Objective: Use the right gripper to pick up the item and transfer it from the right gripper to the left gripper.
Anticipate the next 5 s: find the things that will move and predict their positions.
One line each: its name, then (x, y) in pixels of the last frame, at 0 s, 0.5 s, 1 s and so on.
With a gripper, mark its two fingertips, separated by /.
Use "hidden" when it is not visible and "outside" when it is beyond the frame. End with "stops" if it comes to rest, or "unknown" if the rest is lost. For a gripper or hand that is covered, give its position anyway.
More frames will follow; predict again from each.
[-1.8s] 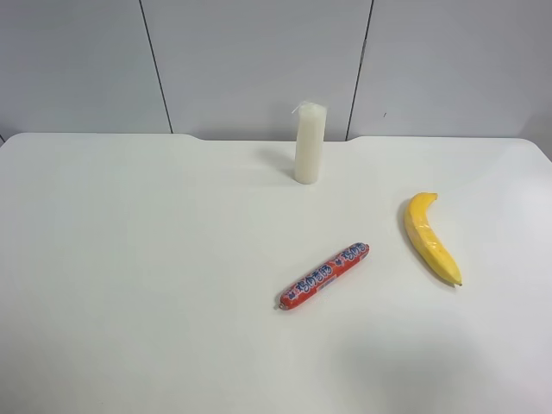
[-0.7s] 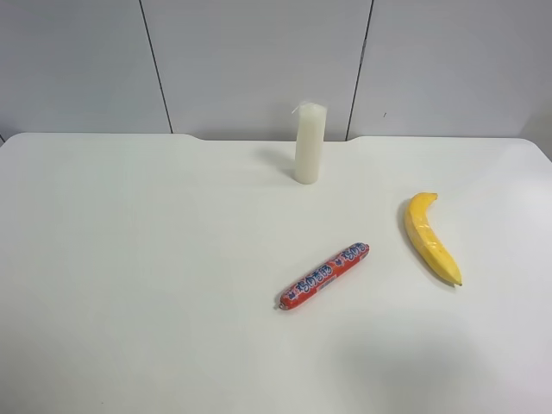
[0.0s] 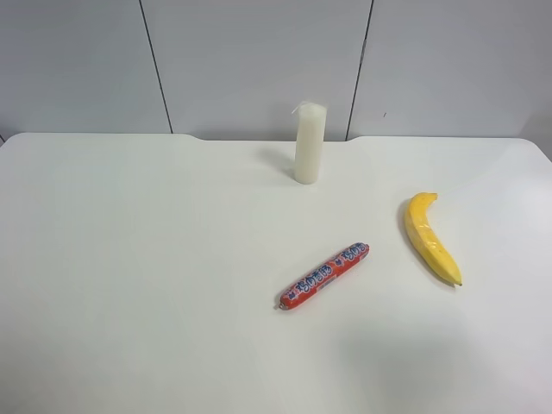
yellow banana: (430, 239) (430, 239) (430, 239) (430, 239) (430, 239) (430, 239) (435, 236) (441, 211) (389, 192) (294, 194) (194, 269)
right gripper: outside outside (461, 235)/(542, 223) (439, 257)/(512, 245) (420, 276)/(483, 266) (430, 277)/(470, 271) (438, 275)/(465, 270) (443, 254)/(469, 248) (406, 244)/(430, 236) (334, 245)/(353, 227) (265, 315)/(279, 284)

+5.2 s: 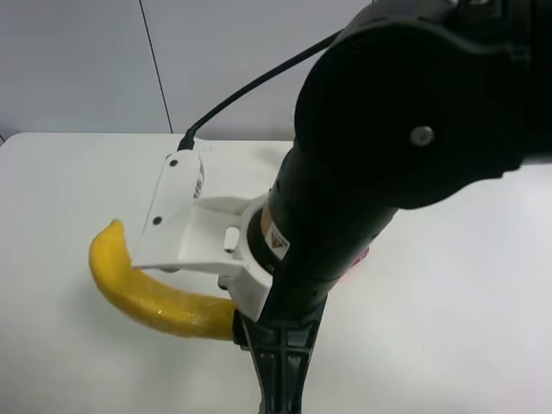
yellow banana: (164, 300) (151, 306) (129, 290) (117, 274) (119, 264) (122, 259) stops
left gripper: outside (75, 276)/(12, 303) (107, 227)/(48, 280) (121, 207)/(64, 266) (121, 224)/(74, 256) (125, 224)/(76, 250) (126, 222)/(76, 248) stops
right gripper: (246, 345)/(258, 310) (233, 355)/(245, 317) (207, 345)/(220, 307) (193, 339)/(207, 301) (190, 338)/(204, 300) (187, 376)/(212, 273) (265, 392)/(280, 244) outside outside outside outside

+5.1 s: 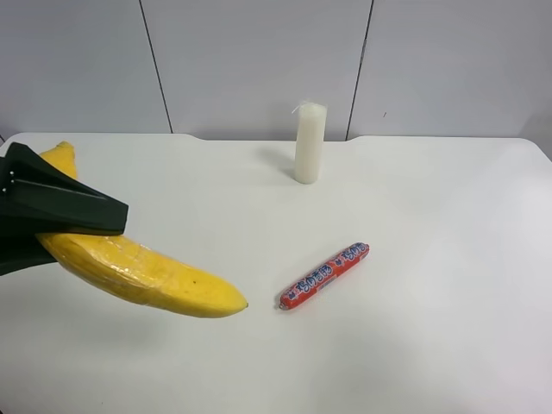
yellow banana: (123, 255) (126, 220) (152, 209) (198, 201) (207, 211) (208, 220) (230, 238) stops
left gripper: (127, 219)/(77, 247) (127, 191)/(82, 222) (155, 186)/(117, 210) (201, 181)/(170, 199) (211, 191)/(183, 205) (209, 194)/(178, 211) (215, 185)/(173, 218) (202, 166)/(155, 195) (154, 123)/(94, 143) outside outside

